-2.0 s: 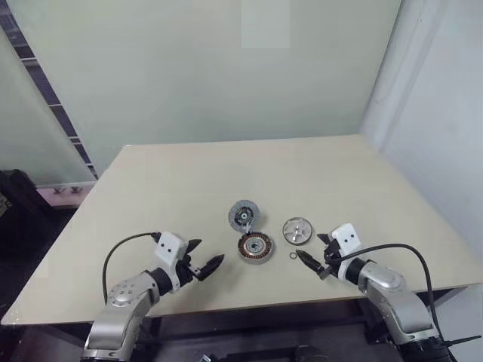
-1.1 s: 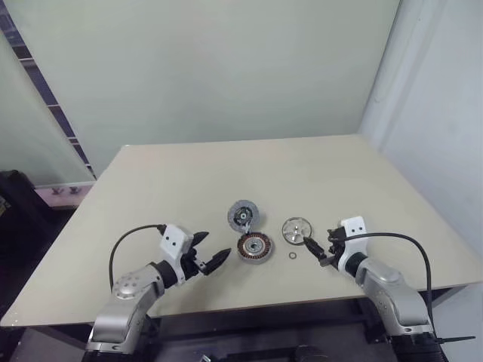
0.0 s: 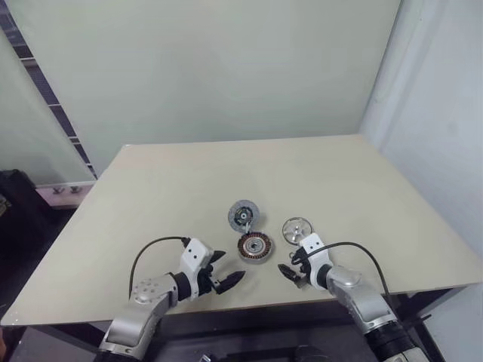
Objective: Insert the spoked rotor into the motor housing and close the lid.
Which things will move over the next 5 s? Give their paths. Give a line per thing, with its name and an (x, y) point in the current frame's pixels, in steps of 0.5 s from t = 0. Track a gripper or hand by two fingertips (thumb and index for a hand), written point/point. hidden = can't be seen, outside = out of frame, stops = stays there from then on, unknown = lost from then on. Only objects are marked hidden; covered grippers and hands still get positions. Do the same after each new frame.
small metal ring: (293, 256) (293, 256) (291, 255) (264, 238) (252, 244) stops
left gripper: (226, 253)/(245, 271) (226, 253)/(245, 271) (223, 253)/(243, 271) (217, 247)/(236, 265) stops
right gripper: (278, 265)/(297, 250) (285, 258)/(294, 252) (288, 256)/(291, 253) (262, 238)/(265, 236) (250, 245)/(253, 243) (248, 246)/(251, 244) (248, 247)/(251, 244) (248, 247)/(251, 244) (246, 242)/(250, 239) (252, 247)/(251, 236) (270, 239)/(274, 224)

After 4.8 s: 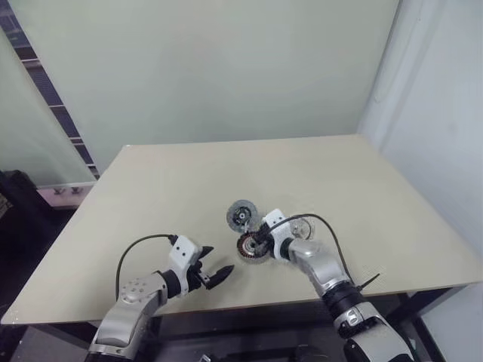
silver spoked rotor: (297, 231) (296, 230) (295, 230) (295, 230) (288, 227) (271, 220) (254, 228) (247, 239) (248, 242) (255, 243) (252, 248)
round grey motor lid: (241, 216) (241, 216) (241, 216) (241, 216) (241, 216) (240, 216) (239, 216) (239, 216) (239, 216) (239, 217) (233, 223)
right gripper: (254, 252)/(253, 235) (293, 219)/(307, 206) (303, 214)/(315, 217) (300, 223)/(305, 232) (296, 225)/(299, 229) (282, 219)/(286, 224) (263, 227)/(266, 231) (257, 237)/(260, 241) (258, 240)/(261, 244) (247, 232)/(260, 244) (252, 239)/(263, 244)
human hand: outside (4, 204)/(31, 219) (7, 221)/(39, 233) (6, 239)/(42, 247) (4, 244)/(41, 252) outside outside outside outside outside outside

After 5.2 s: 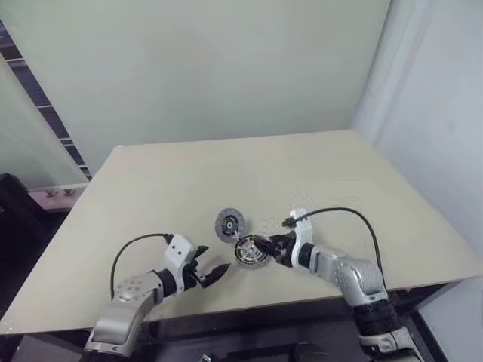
silver spoked rotor: (251, 250) (251, 250) (251, 250) (251, 250) (251, 250) (252, 250) (254, 248) (257, 245) (259, 253) (251, 260) (246, 259)
motor housing with copper coils: (252, 253) (252, 253) (252, 253) (252, 253) (252, 253) (253, 253) (254, 251) (258, 248) (260, 255) (252, 262) (246, 261)
round grey motor lid: (230, 225) (230, 225) (230, 225) (230, 225) (230, 225) (231, 225) (238, 222) (255, 213) (262, 221) (270, 230) (267, 231)
left gripper: (208, 247)/(230, 264) (205, 249)/(226, 265) (208, 249)/(229, 266) (211, 247)/(232, 265) (216, 251)/(235, 269) (217, 256)/(236, 273) (216, 256)/(236, 274) (216, 256)/(236, 274) (211, 254)/(232, 271) (194, 256)/(217, 271) (195, 259)/(217, 273)
right gripper: (254, 241)/(264, 244) (254, 236)/(260, 242) (255, 248)/(261, 241) (257, 256)/(268, 243) (272, 269)/(276, 244) (266, 271)/(269, 242) (263, 268)/(266, 241) (261, 265)/(263, 239) (260, 270)/(263, 243) (244, 271)/(259, 250) (229, 269)/(248, 247)

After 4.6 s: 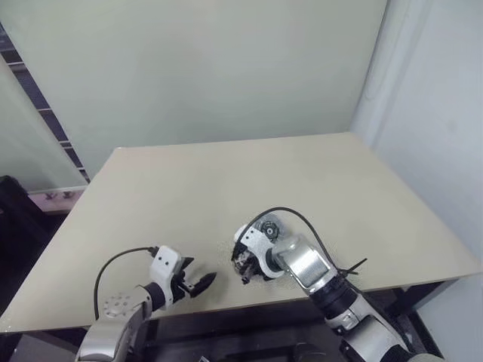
round grey motor lid: (269, 230) (266, 231) (263, 232) (261, 233) (262, 233) (256, 237) (239, 250) (237, 252) (237, 252) (238, 254) (239, 256)
left gripper: (194, 259)/(217, 272) (195, 259)/(217, 273) (196, 259)/(218, 273) (195, 259)/(217, 272) (183, 256)/(207, 269) (185, 257)/(208, 270) (187, 259)/(210, 272) (190, 259)/(212, 273) stops
right gripper: (239, 271)/(257, 249) (226, 268)/(246, 247) (214, 266)/(235, 244) (216, 245)/(236, 223) (280, 204)/(288, 192) (271, 236)/(277, 226) (233, 260)/(243, 244) (234, 260)/(244, 238) (234, 258)/(242, 232) (233, 261)/(240, 237) (234, 264)/(240, 240)

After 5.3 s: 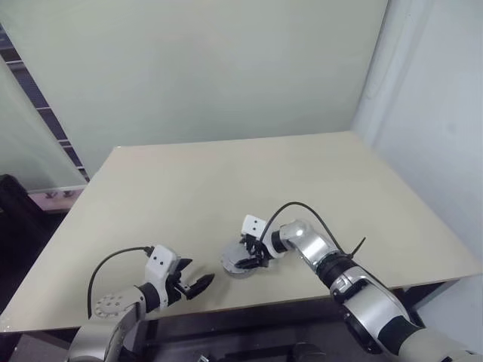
left gripper: (192, 260)/(214, 275) (195, 260)/(217, 275) (196, 261)/(218, 275) (197, 260)/(219, 275) (198, 260)/(220, 275) (192, 260)/(213, 275) (196, 258)/(216, 273) (214, 254)/(229, 263) (229, 254)/(232, 256) stops
right gripper: (235, 265)/(239, 241) (235, 265)/(239, 241) (236, 265)/(240, 241) (238, 266)/(240, 241) (240, 266)/(241, 241) (242, 267)/(241, 242) stops

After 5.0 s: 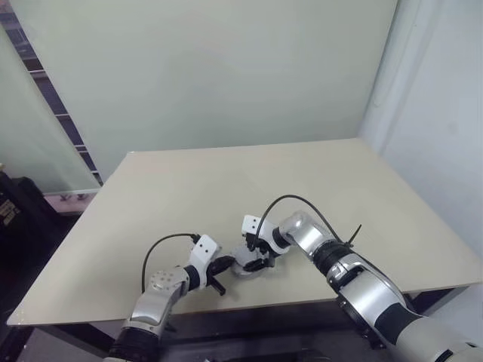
motor housing with copper coils: (248, 262) (248, 262) (248, 262) (247, 263) (245, 264) (239, 267) (236, 268) (232, 268) (229, 265) (228, 258) (232, 256)
round grey motor lid: (248, 259) (248, 259) (248, 259) (247, 259) (245, 260) (238, 263) (235, 264) (232, 265) (227, 260) (226, 252) (229, 250)
left gripper: (231, 257)/(235, 259) (231, 257)/(235, 259) (232, 257)/(236, 258) (231, 256)/(235, 258) (229, 255)/(233, 257) (226, 253)/(229, 255) (212, 242)/(225, 249) (187, 239)/(208, 240) (195, 248)/(204, 250) (201, 252)/(204, 253) (203, 252)/(207, 253)
right gripper: (243, 268)/(246, 238) (247, 229)/(253, 226) (253, 239)/(267, 249) (251, 245)/(266, 259) (248, 248)/(262, 261) (249, 257)/(256, 264) (248, 259)/(253, 265) (245, 258)/(251, 265) (242, 255)/(246, 261) stops

